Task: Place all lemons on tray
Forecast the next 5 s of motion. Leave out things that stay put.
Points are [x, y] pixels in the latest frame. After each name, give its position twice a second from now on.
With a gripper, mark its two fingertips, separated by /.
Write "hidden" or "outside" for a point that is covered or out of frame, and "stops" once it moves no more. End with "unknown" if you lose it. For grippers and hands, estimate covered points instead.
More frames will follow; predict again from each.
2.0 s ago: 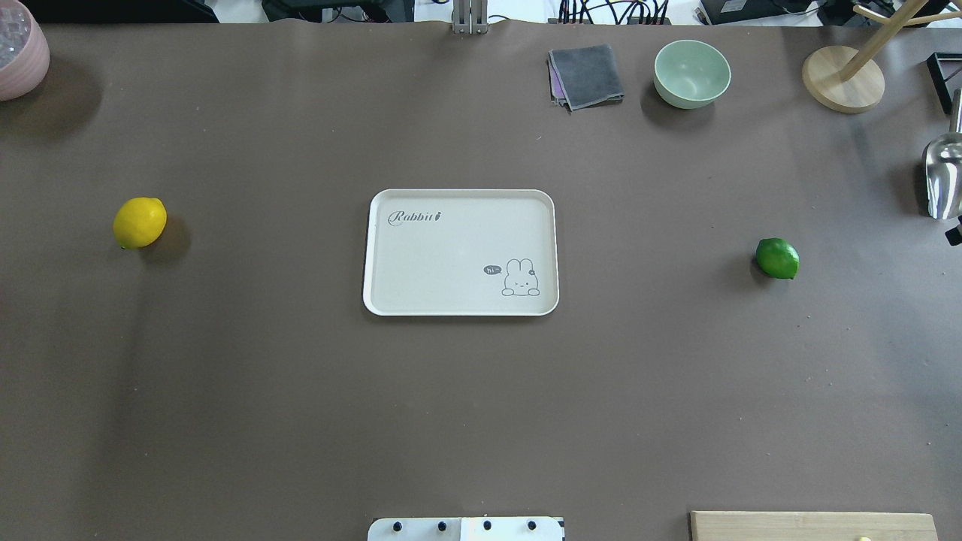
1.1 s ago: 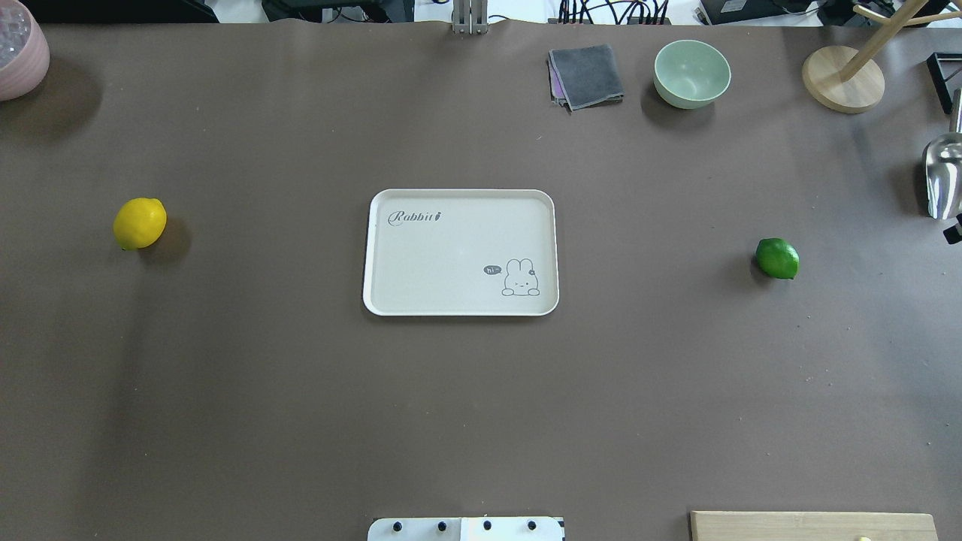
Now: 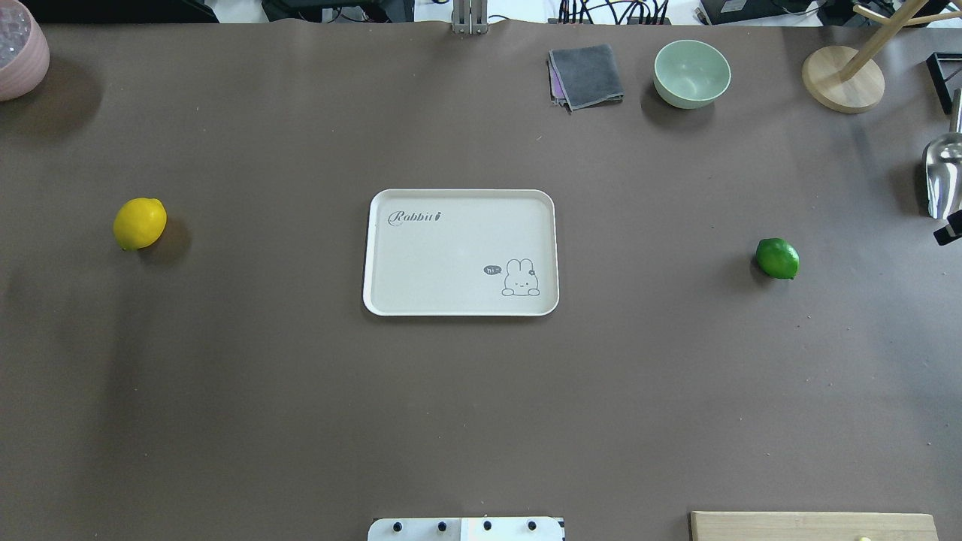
yellow lemon: [140, 222] [140, 222] [140, 223] [141, 224] [139, 222] [141, 223] [142, 225] [146, 226] [164, 220] [232, 217] [328, 223]
robot's left gripper: outside [5, 171]/[49, 181] [99, 176]/[140, 187] [135, 198]/[173, 211] [114, 182]/[155, 193] [104, 188]/[147, 201] [121, 211]/[163, 225] [130, 225]/[169, 238] [143, 229]/[174, 235] [222, 215]/[256, 211] [322, 231]/[357, 223]
robot's right gripper: [939, 241]/outside [895, 237]/[942, 231] [879, 240]/[926, 234] [875, 243]/[922, 237] [871, 247]/[918, 241] [869, 248]/[917, 242] stops

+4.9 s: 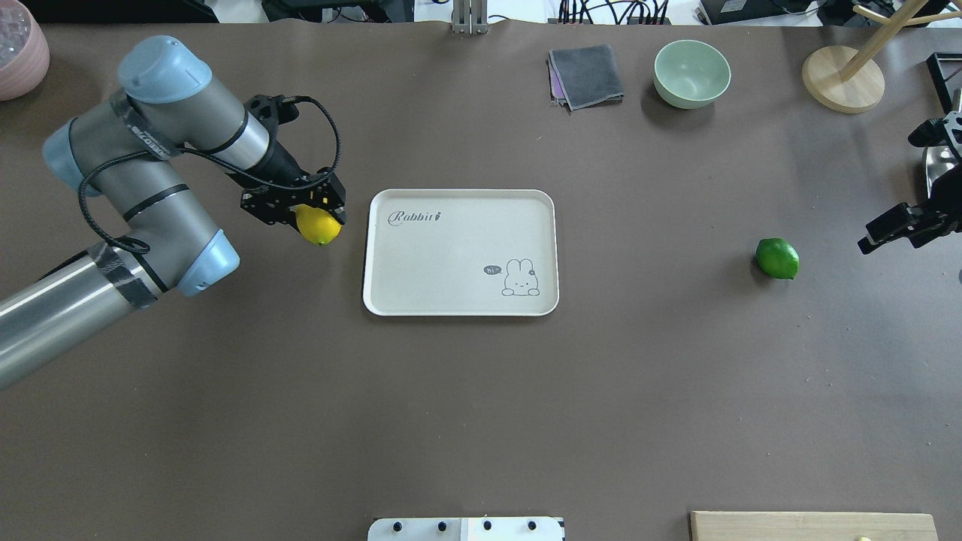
yellow lemon: [316, 221] [373, 233] [387, 239] stops
green lime: [777, 258] [777, 258] [777, 258] [777, 258] [777, 258] [777, 258] [777, 258] [766, 252] [743, 238] [663, 228] [580, 227]
robot's left gripper: [307, 229]/[342, 221] [364, 243]/[400, 234] [357, 236]/[407, 221] [274, 179]/[324, 163] [144, 164]/[192, 163] [109, 171]/[155, 177] stops
robot's right gripper: [863, 249]/[911, 243] [862, 249]/[910, 243] [860, 249]/[908, 243] [835, 247]/[884, 244] [803, 254]/[855, 250] [769, 263]/[821, 254] [754, 277]/[799, 258] [761, 280]/[799, 259] [752, 267]/[776, 255] [659, 239]/[686, 234] [525, 233]/[554, 234]

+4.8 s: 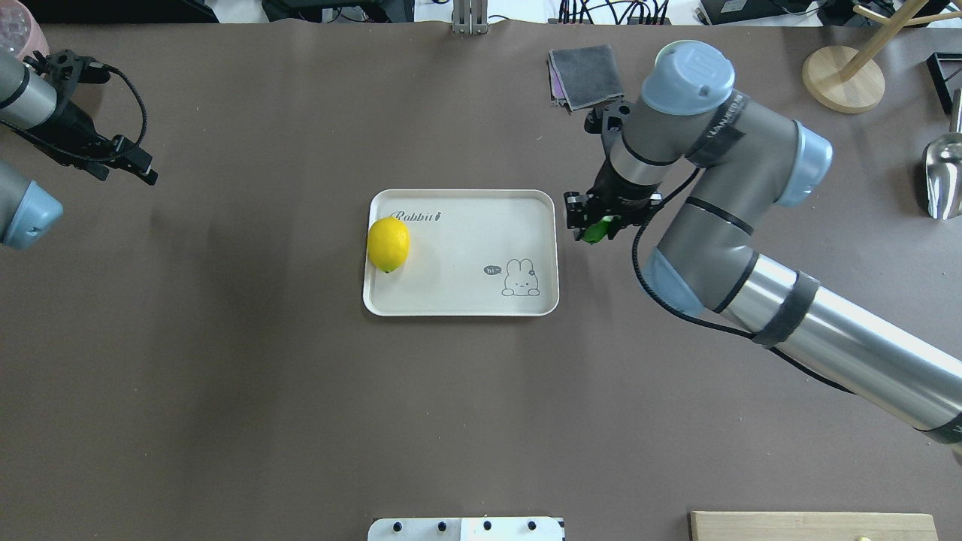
green lime: [594, 224] [564, 231] [534, 237] [513, 242] stops
robot's left gripper: [107, 174]/[152, 179] [107, 174]/[153, 179] [107, 174]/[153, 179] [83, 159]/[129, 162] outside/[42, 139] outside outside outside outside outside outside
robot's right gripper: [578, 235]/[607, 234] [504, 236]/[536, 237] [500, 225]/[554, 227] [550, 194]/[604, 198] [708, 182]/[761, 180] [907, 189]/outside outside outside outside outside outside

